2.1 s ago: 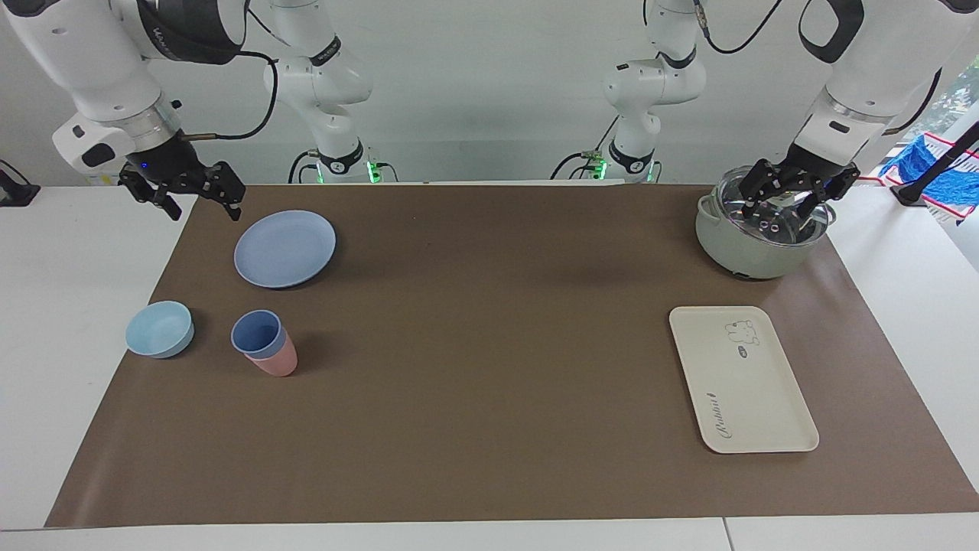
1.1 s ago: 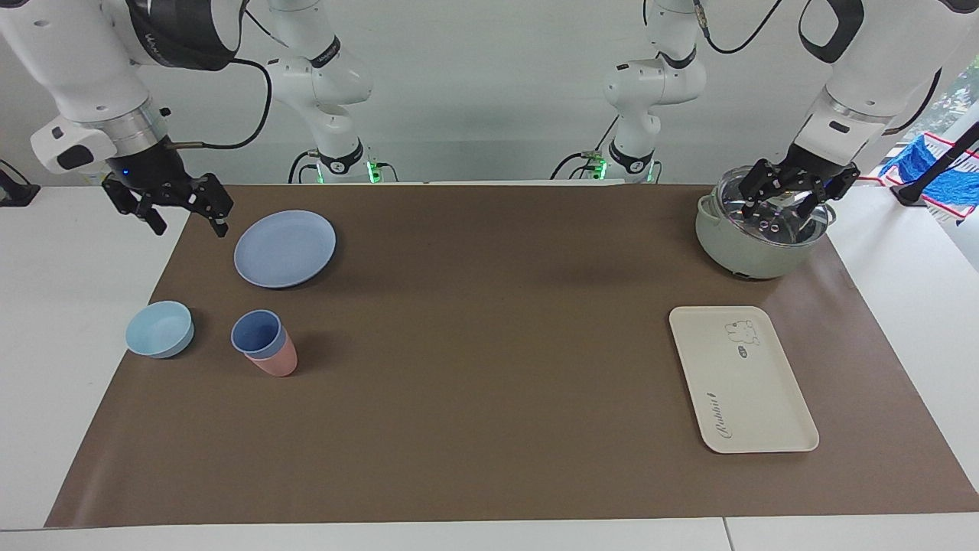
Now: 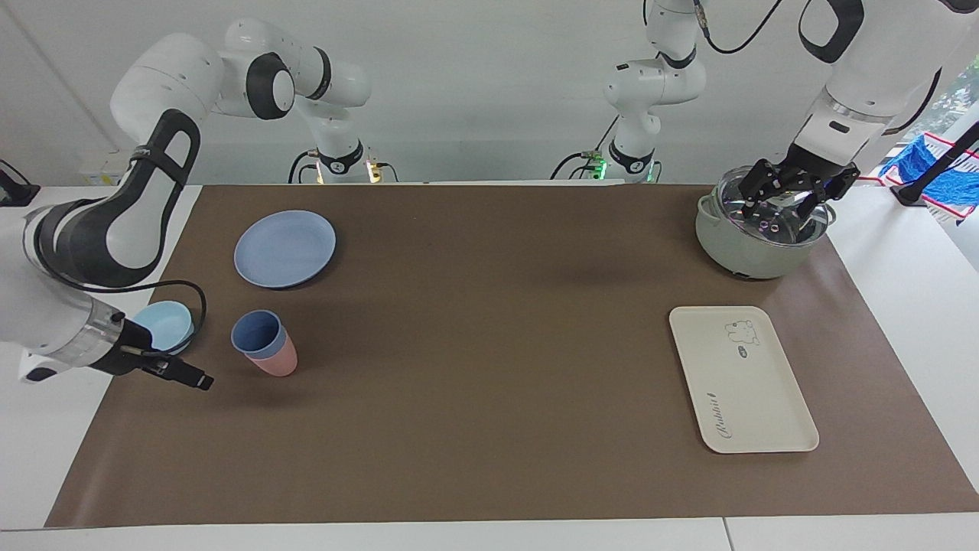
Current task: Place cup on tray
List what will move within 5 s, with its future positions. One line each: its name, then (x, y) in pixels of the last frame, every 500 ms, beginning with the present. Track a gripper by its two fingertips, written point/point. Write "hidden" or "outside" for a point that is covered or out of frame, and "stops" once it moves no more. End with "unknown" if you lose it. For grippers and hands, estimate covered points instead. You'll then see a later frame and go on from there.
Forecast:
blue cup: (262, 338) (262, 338) (262, 338) (262, 338) (262, 338) (266, 336) (267, 327) (259, 315) (305, 299) (391, 286) (497, 273)
pink cup: (269, 349) (269, 349) (269, 349) (269, 349) (270, 349) (273, 348) (275, 341) (271, 332) (316, 314) (395, 302) (497, 288)
robot's left gripper: (749, 214)/(801, 213) (749, 214)/(801, 213) (749, 214)/(801, 213) (749, 214)/(801, 213) (749, 214)/(801, 213) (749, 214)/(801, 213) (749, 214)/(801, 213) (749, 214)/(801, 213) (749, 214)/(801, 213) (749, 214)/(801, 213) (719, 231)/(765, 223)
robot's right gripper: (174, 371)/(210, 384) (199, 363)/(227, 384) (226, 355)/(244, 382) (245, 349)/(259, 380) (259, 345)/(271, 379) (275, 340)/(286, 373) (285, 335)/(294, 364) (281, 323)/(284, 353) (321, 304)/(326, 333) (401, 291)/(409, 323) (496, 279)/(502, 312)

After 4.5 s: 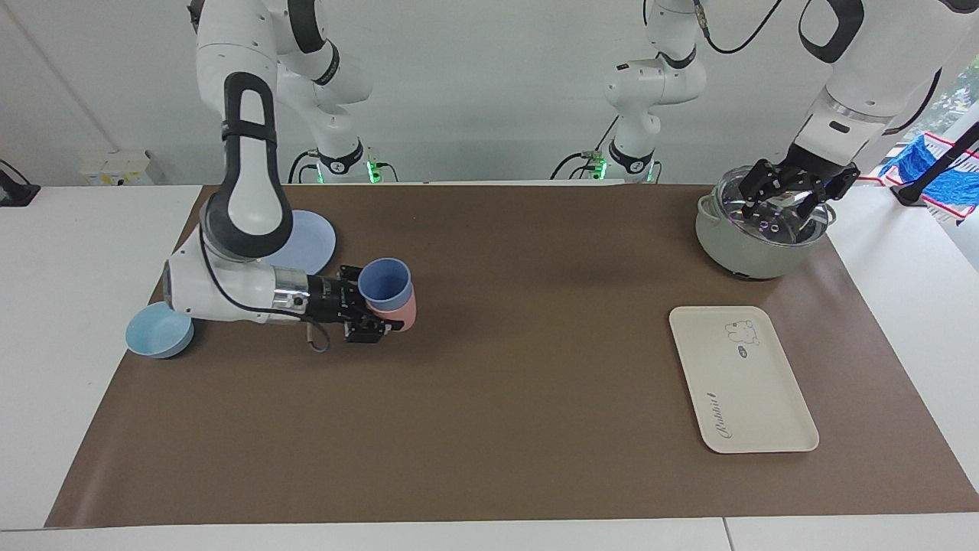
blue cup: (385, 286) (492, 273) (545, 264) (557, 262) (557, 262) (557, 263) (587, 267) (650, 274) (712, 281) (755, 323) (746, 347)
pink cup: (390, 303) (491, 289) (543, 279) (554, 279) (554, 279) (554, 279) (540, 287) (513, 303) (485, 318) (408, 334) (315, 333)
robot's left gripper: (749, 214)/(801, 213) (727, 230)/(773, 221) (603, 248)/(646, 237) (551, 264)/(592, 252) (556, 267)/(592, 254) (570, 266)/(578, 263) (575, 257)/(577, 256) (611, 203)/(613, 202) (727, 243)/(729, 242) (777, 329)/(778, 328) (762, 343)/(764, 343)
robot's right gripper: (396, 291)/(404, 324) (492, 279)/(498, 313) (540, 266)/(546, 298) (552, 267)/(556, 299) (551, 268)/(555, 300) (551, 268)/(555, 300) (551, 269)/(555, 300) (548, 272)/(551, 304) (510, 300)/(507, 333) (412, 326)/(404, 362) (319, 316)/(311, 351)

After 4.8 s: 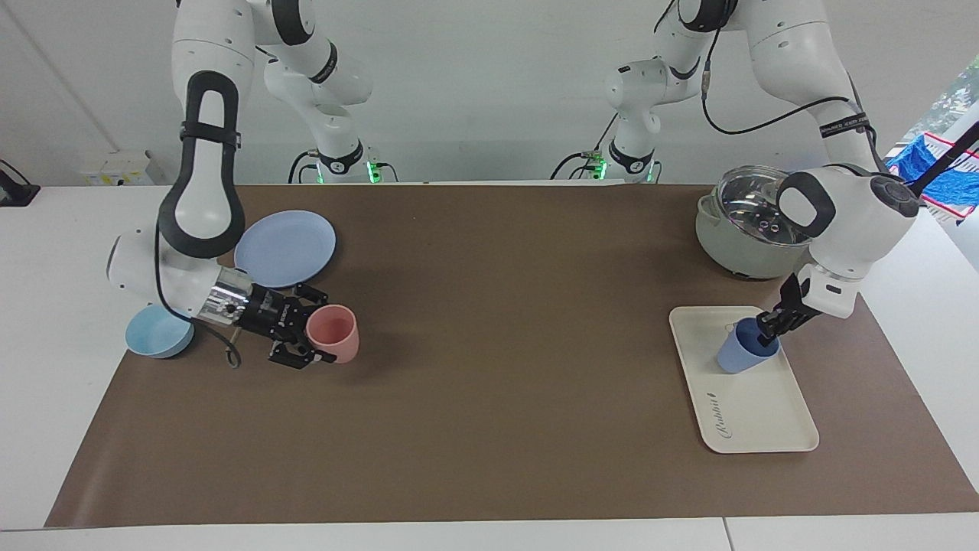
pink cup: (332, 334) (278, 331) (285, 340) stops
robot's left gripper: (764, 343)/(766, 342) (764, 348)/(766, 347) (750, 331)/(786, 327) (730, 270)/(780, 269) (735, 221)/(787, 221) (736, 217)/(788, 217) stops
robot's right gripper: (345, 322)/(336, 357) (290, 320)/(282, 354) (298, 330)/(297, 362) (297, 330)/(296, 365) (280, 327)/(280, 364) (243, 309)/(247, 345) (260, 275)/(279, 307) (287, 241)/(325, 260) (235, 211)/(286, 219) (214, 194)/(266, 199) (185, 198)/(236, 204)

